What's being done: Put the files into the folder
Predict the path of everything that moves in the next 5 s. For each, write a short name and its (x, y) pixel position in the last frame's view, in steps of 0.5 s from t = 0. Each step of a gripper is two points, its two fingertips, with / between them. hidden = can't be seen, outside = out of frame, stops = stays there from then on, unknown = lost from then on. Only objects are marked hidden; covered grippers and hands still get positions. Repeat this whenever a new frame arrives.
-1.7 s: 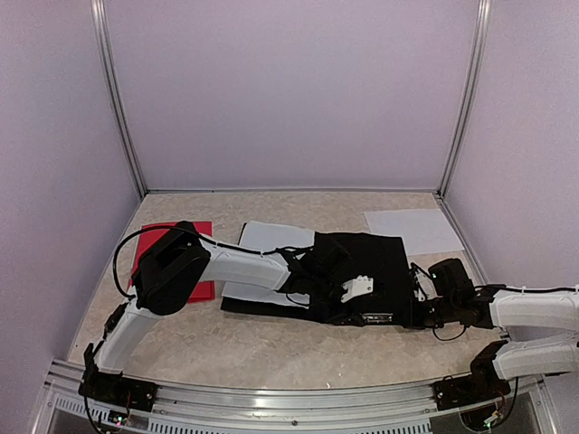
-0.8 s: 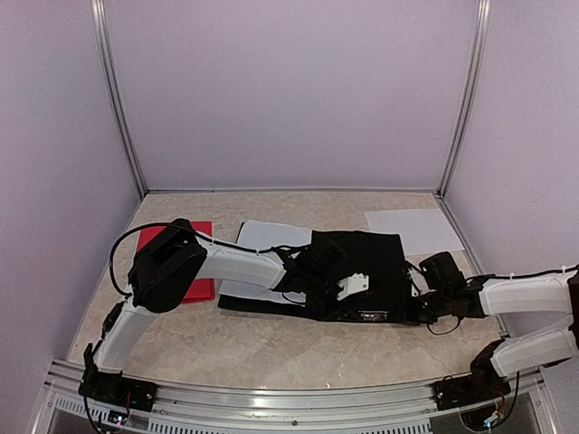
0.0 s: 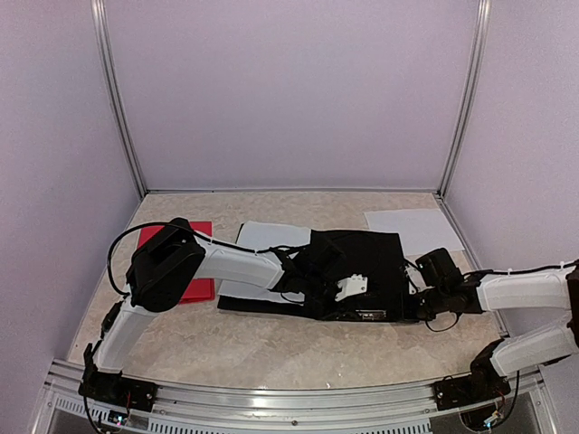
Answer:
black clip folder: (313, 273) (311, 273) (308, 275) (301, 274) (296, 266) (293, 263) (294, 261) (290, 265) stops
left gripper: (360, 318)/(360, 313) (361, 319)/(361, 312) (362, 324)/(367, 310) (359, 331)/(367, 303) (357, 322)/(361, 290) (352, 324)/(360, 291) (353, 323)/(361, 290) (352, 326)/(360, 291) (348, 326)/(355, 290) (341, 317)/(344, 277) (334, 306)/(332, 262)
right gripper: (389, 317)/(389, 310) (388, 309)/(388, 300) (386, 300)/(387, 292) (378, 303)/(381, 295) (367, 310)/(371, 302) (362, 305)/(366, 299) (361, 292)/(363, 286) (362, 299)/(364, 292) (360, 302)/(362, 295) (363, 307)/(364, 300) (367, 312)/(367, 304)

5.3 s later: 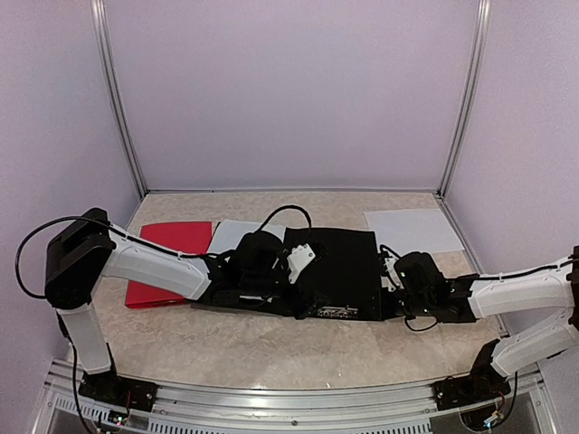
white paper sheet: (413, 231) (413, 231) (413, 231) (413, 231) (413, 231) (413, 231) (413, 231) (414, 231) (416, 231) (415, 237) (406, 261)
left gripper: (330, 300)/(326, 253) (321, 293)/(315, 243) (308, 288)/(304, 239) (298, 286)/(296, 238) (292, 286)/(291, 238) (288, 286)/(289, 237) stops
right gripper: (369, 315)/(369, 307) (351, 315)/(352, 307) (329, 315)/(331, 307) (310, 315)/(312, 307) (333, 284)/(335, 273) (368, 250)/(368, 235) (372, 250)/(371, 239) (376, 251)/(374, 242) (384, 253)/(382, 244) (390, 262)/(389, 253) (384, 294)/(383, 284)

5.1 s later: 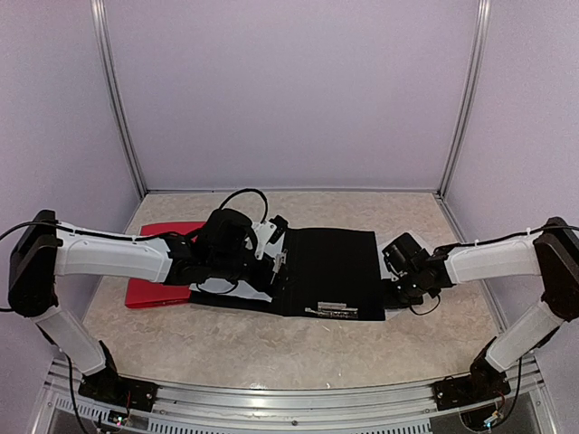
white paper sheet: (403, 270) (382, 311) (368, 345) (353, 346) (346, 346) (346, 346) (346, 346) (336, 342) (331, 341) (336, 343) (346, 341)
left gripper: (287, 287)/(288, 238) (284, 283)/(286, 245) (274, 285)/(281, 264) (254, 298)/(260, 283) (261, 312)/(266, 301) (290, 326)/(292, 315) (301, 335)/(301, 323) (304, 341)/(301, 324) (307, 343)/(302, 325) (307, 343)/(302, 325) (299, 341)/(297, 323)
right gripper: (381, 306)/(380, 296) (355, 350)/(351, 339) (314, 374)/(308, 360) (311, 368)/(303, 354) (337, 368)/(331, 354) (387, 372)/(384, 360) (394, 374)/(390, 363) (379, 371)/(375, 360) (374, 368)/(368, 358) (386, 369)/(385, 361) (395, 365)/(394, 357)

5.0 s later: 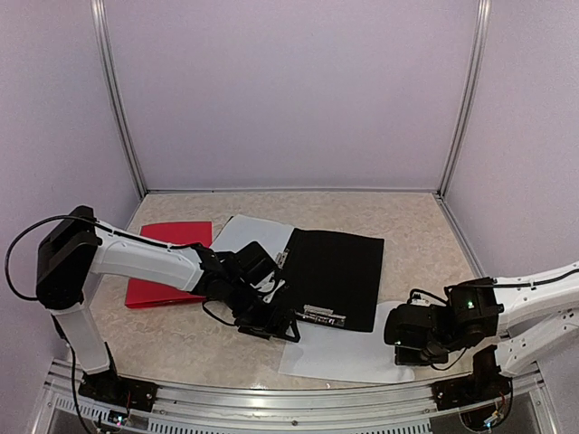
white paper sheet: (347, 341) (357, 335) (375, 314) (392, 266) (371, 219) (320, 186) (305, 220) (305, 232) (307, 238) (309, 245) (310, 246)
left gripper: (299, 341)/(297, 323) (295, 329)/(294, 313) (292, 318)/(291, 303) (289, 299)/(287, 282) (283, 261)/(279, 245) (249, 213)/(245, 201) (256, 193)/(252, 183) (274, 206)/(275, 199) (279, 213)/(282, 207) (282, 215)/(284, 211) (287, 221)/(290, 217)
right gripper: (396, 364)/(395, 357) (386, 355)/(385, 349) (382, 329)/(380, 323) (382, 272)/(381, 267) (367, 220)/(365, 215) (330, 191)/(330, 187) (333, 225)/(333, 222) (340, 235)/(340, 231) (343, 238)/(343, 234) (345, 241)/(345, 237) (347, 242)/(347, 238)

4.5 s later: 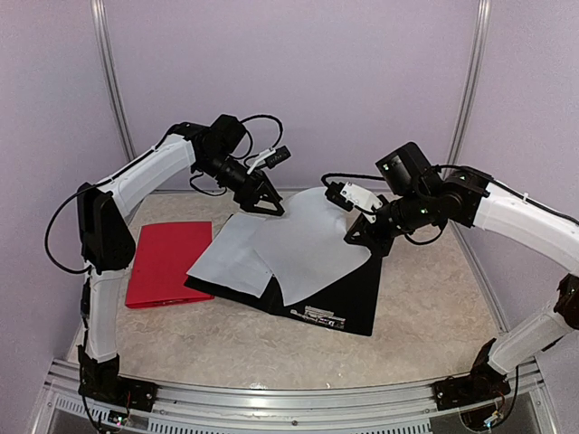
white paper sheet: (308, 245) (310, 246) (313, 249) (305, 238) (313, 246) (320, 256) (324, 263) (327, 270) (328, 273) stops
left gripper: (281, 215)/(284, 211) (286, 221)/(290, 216) (289, 222)/(292, 218) (291, 211)/(294, 208) (295, 220)/(297, 216) (298, 231)/(300, 228) (302, 239)/(304, 236) (306, 247)/(307, 244) (306, 249)/(307, 246) (304, 250)/(306, 247) (304, 253)/(306, 251)
right gripper: (345, 241)/(345, 237) (347, 242)/(347, 238) (349, 242)/(349, 239) (366, 241)/(350, 226) (376, 231)/(355, 211) (377, 228)/(357, 208) (375, 233)/(354, 213) (372, 237)/(351, 219) (371, 239)/(350, 221) stops

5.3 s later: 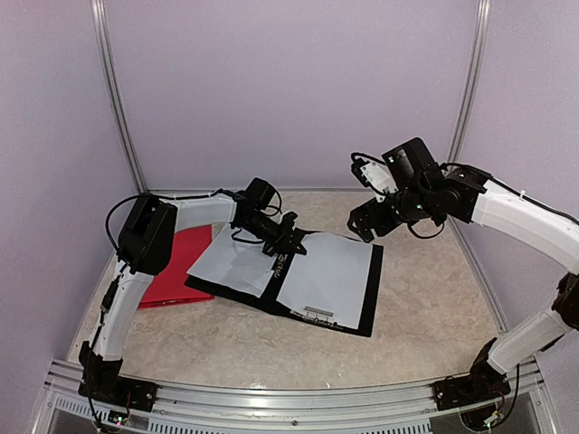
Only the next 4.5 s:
left gripper: (305, 254)/(307, 251) (302, 254)/(308, 248) (297, 252)/(308, 242) (286, 247)/(303, 234) (268, 238)/(289, 229) (259, 235)/(281, 226) (251, 232)/(274, 223) stops
right gripper: (367, 242)/(347, 225) (366, 244)/(346, 227) (365, 249)/(345, 232) (366, 270)/(345, 256) (347, 307)/(326, 298) (338, 313)/(323, 307) (329, 318)/(320, 315) (331, 318)/(323, 314) (334, 318)/(325, 314) (339, 323)/(332, 318)

